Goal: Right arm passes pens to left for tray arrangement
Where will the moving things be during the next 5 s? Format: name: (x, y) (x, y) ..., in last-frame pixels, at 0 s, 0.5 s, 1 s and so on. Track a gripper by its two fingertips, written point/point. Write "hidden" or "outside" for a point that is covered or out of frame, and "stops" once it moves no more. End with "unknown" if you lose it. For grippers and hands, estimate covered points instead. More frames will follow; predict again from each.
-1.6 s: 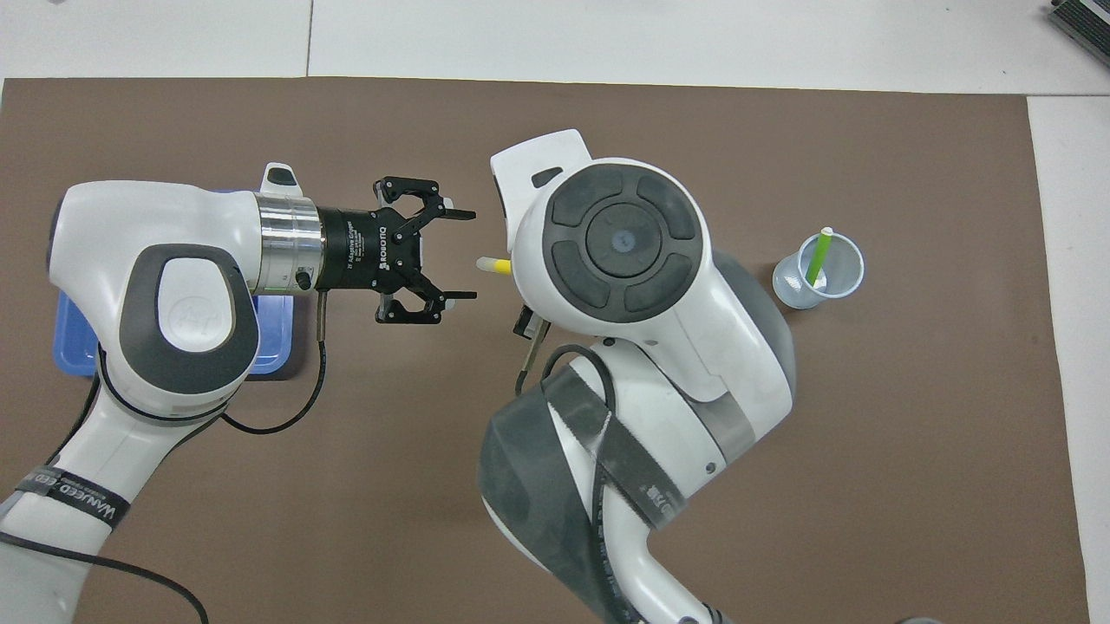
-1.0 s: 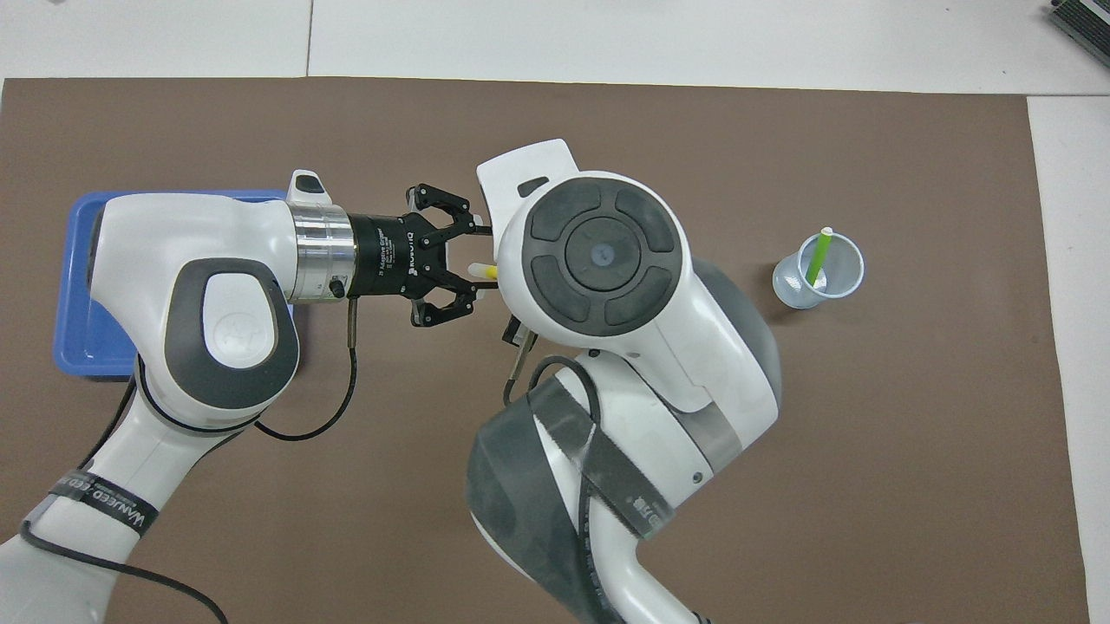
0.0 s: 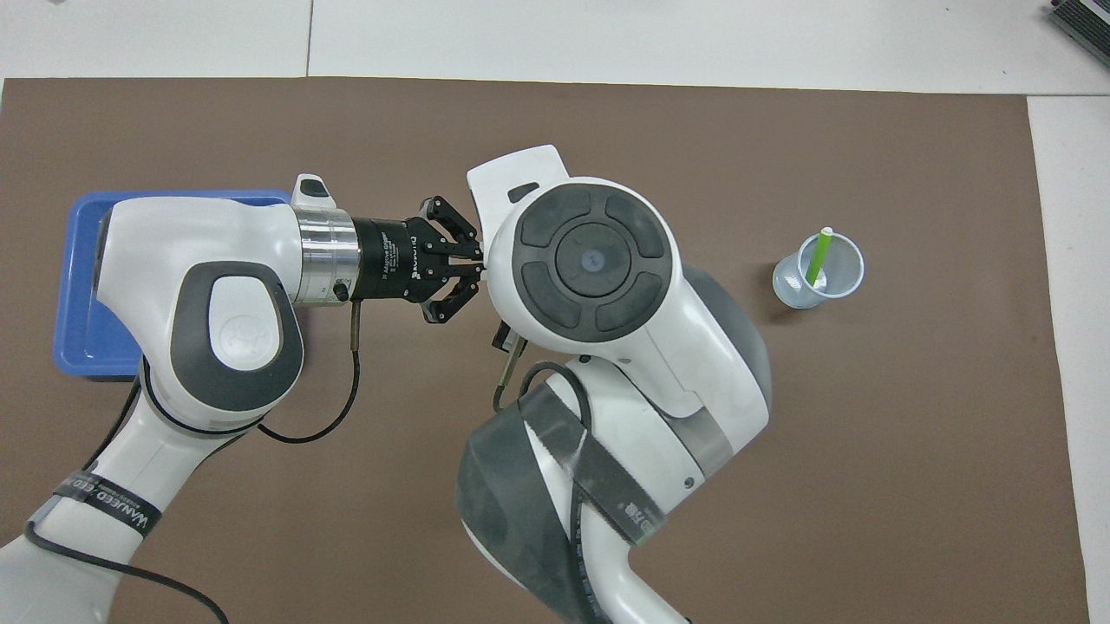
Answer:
yellow pen: hidden hidden hidden hidden hidden (363, 309) (280, 299) (182, 285) (160, 282) (177, 282) (181, 278)
robot's left gripper: (503, 255)/(503, 263) (498, 230)/(499, 289) (519, 253)/(518, 299) (524, 273)/(523, 288) (516, 272)/(515, 288) (414, 303)/(406, 315) (301, 304)/(289, 310) (180, 278)/(167, 279) (169, 280)/(156, 280) (188, 282)/(177, 282) (190, 277)/(177, 277)
robot's right gripper: (534, 277)/(526, 292) (533, 278)/(525, 293) (533, 278)/(525, 293) (531, 274)/(523, 290) (537, 267)/(520, 297) (587, 235)/(543, 310) (695, 196)/(647, 267) (833, 180)/(775, 242) (911, 183)/(848, 235) (895, 198)/(835, 241) (901, 221)/(840, 255)

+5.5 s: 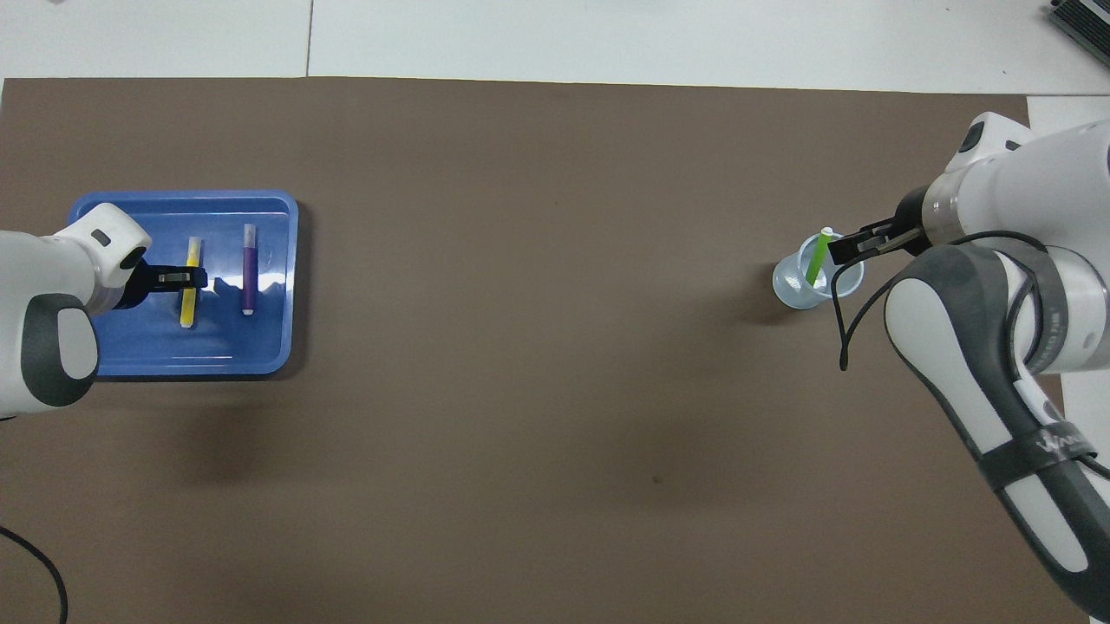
green pen: (817, 262) (817, 262) (817, 262) (816, 262) (816, 263) (815, 263) (817, 264) (821, 265) (832, 255) (850, 234) (873, 205)
robot's left gripper: (200, 277)/(166, 279) (208, 276)/(149, 280) (205, 271)/(145, 275) (199, 263)/(138, 267) (201, 267)/(141, 279) (225, 275)/(166, 297) (243, 279)/(188, 310) (258, 285)/(207, 321) (283, 288)/(241, 336) (330, 286)/(298, 345) (350, 285)/(323, 348)
robot's right gripper: (891, 228)/(835, 249) (871, 224)/(821, 236) (841, 213)/(798, 216) (836, 217)/(795, 219) (845, 221)/(803, 227) (840, 227)/(805, 233) (832, 228)/(813, 231) (831, 228)/(819, 230) (844, 216)/(831, 219) (860, 187)/(847, 192) (883, 155)/(869, 160)

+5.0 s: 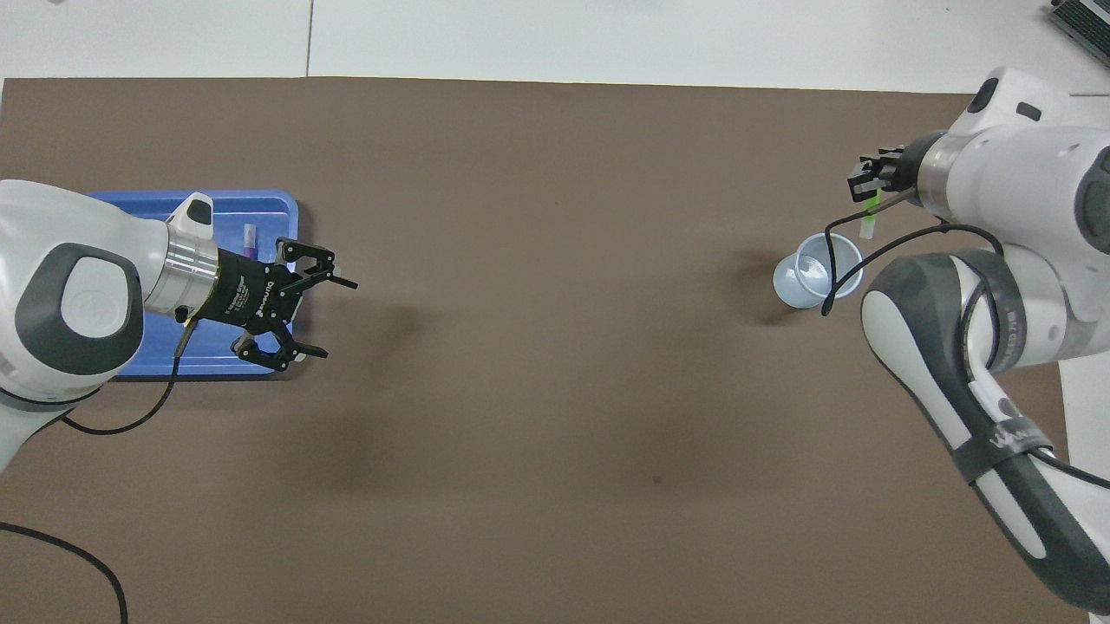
green pen: (872, 205) (877, 211) (818, 228) (692, 241) (586, 245) (521, 225) (479, 194) (454, 173) (444, 169) (429, 179) (423, 182)
robot's left gripper: (350, 285)/(323, 348) (351, 285)/(324, 348) (351, 285)/(324, 348) (353, 285)/(326, 349) (367, 269)/(347, 337) (390, 228)/(374, 303) (419, 203)/(410, 281) (436, 175)/(437, 254) (413, 152)/(420, 232) (382, 151)/(394, 227) (396, 138)/(417, 204)
robot's right gripper: (880, 156)/(866, 161) (883, 160)/(869, 166) (831, 175)/(817, 180) (704, 203)/(690, 201) (618, 215)/(605, 209) (557, 186)/(545, 179) (516, 165)/(505, 155) (501, 151)/(491, 139) (492, 146)/(482, 134) (476, 155)/(466, 144) (468, 160)/(458, 148)

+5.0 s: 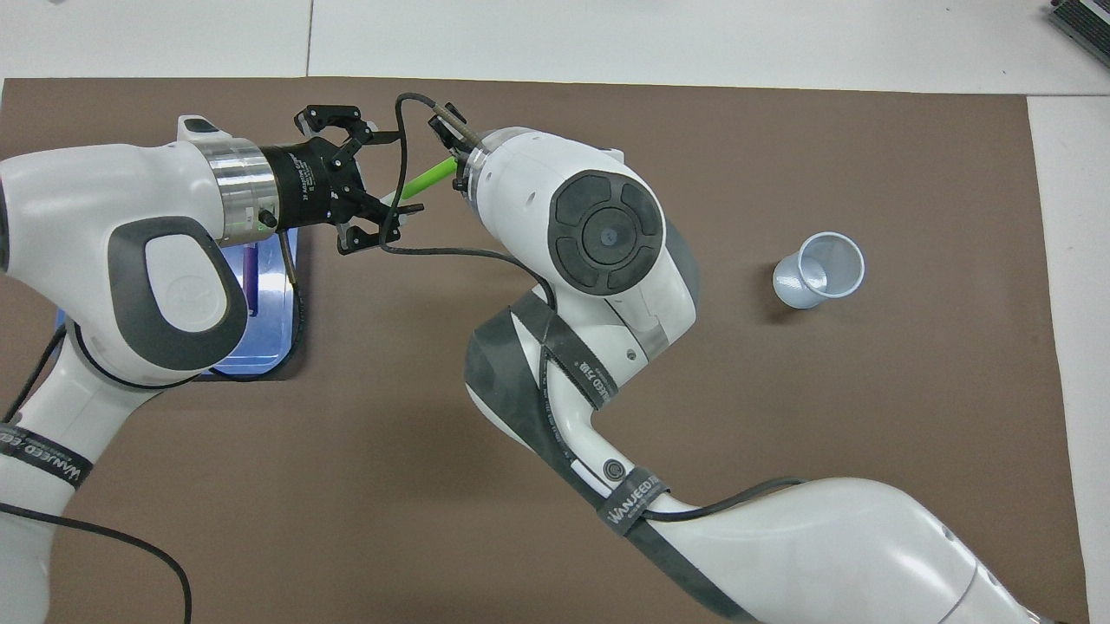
green pen: (423, 182) (420, 184) (414, 184) (411, 187) (369, 220) (294, 250) (199, 265) (147, 268) (122, 262) (121, 272) (129, 277)
robot's left gripper: (395, 137)/(416, 203) (414, 161)/(428, 202) (416, 175)/(421, 189) (411, 177)/(415, 191) (368, 204)/(368, 217) (294, 242)/(286, 250) (210, 263)/(199, 266) (149, 261)/(136, 260) (132, 259)/(120, 258) (129, 273)/(117, 273) (137, 272)/(109, 272)
robot's right gripper: (469, 159)/(459, 148) (462, 164)/(452, 153) (456, 167)/(446, 156) (458, 177)/(441, 158) (494, 194)/(440, 131) (570, 188)/(506, 134) (671, 193)/(594, 159) (844, 191)/(757, 178) (1012, 225)/(914, 230) (1042, 253)/(952, 254) (1061, 271)/(969, 270)

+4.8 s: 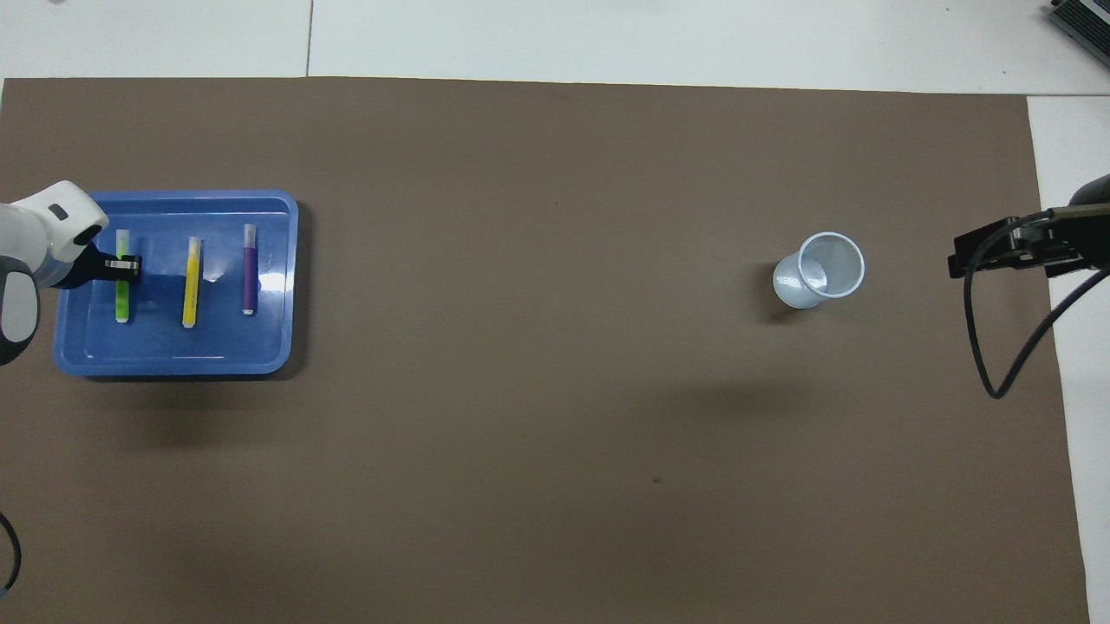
robot's left gripper: (132, 273)/(115, 273) (142, 271)/(102, 270) (151, 252)/(85, 250) (145, 227)/(72, 220) (133, 228)/(57, 221) (123, 222)/(44, 213) (124, 223)/(44, 214) (131, 197)/(49, 185) (85, 169)/outside (64, 237)/outside (88, 234)/outside
robot's right gripper: (1049, 267)/(957, 268) (1055, 272)/(964, 271) (1043, 272)/(952, 273) (1039, 271)/(948, 273) (1039, 271)/(948, 273) (1019, 270)/(928, 275) (1045, 272)/(954, 273) stops

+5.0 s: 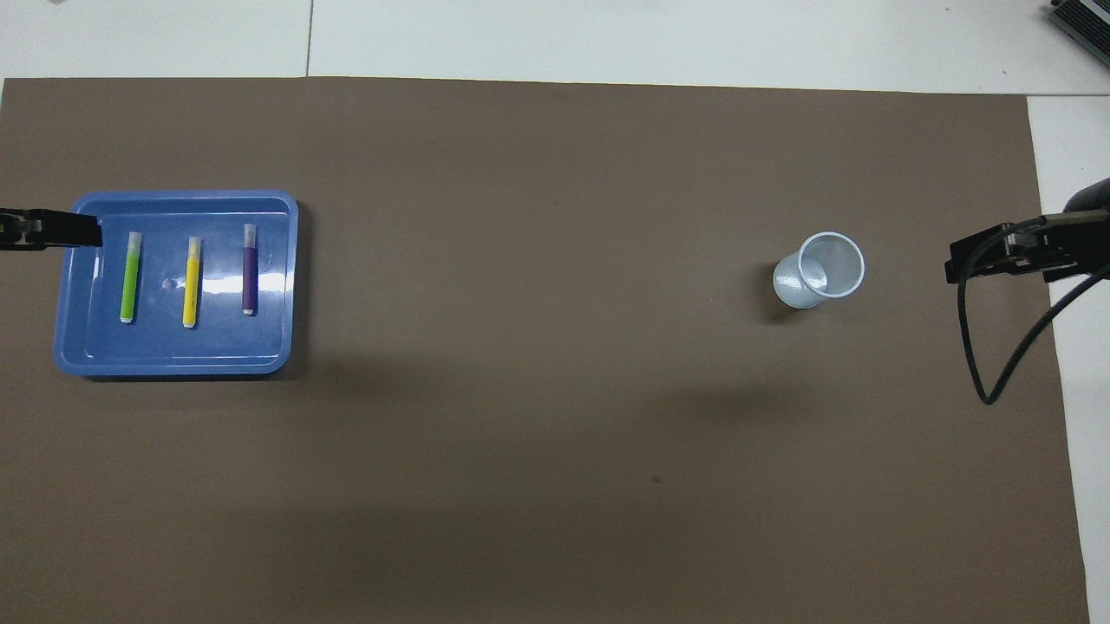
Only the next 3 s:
robot's left gripper: (95, 233)/outside (110, 244)/(11, 243) (85, 256)/outside stops

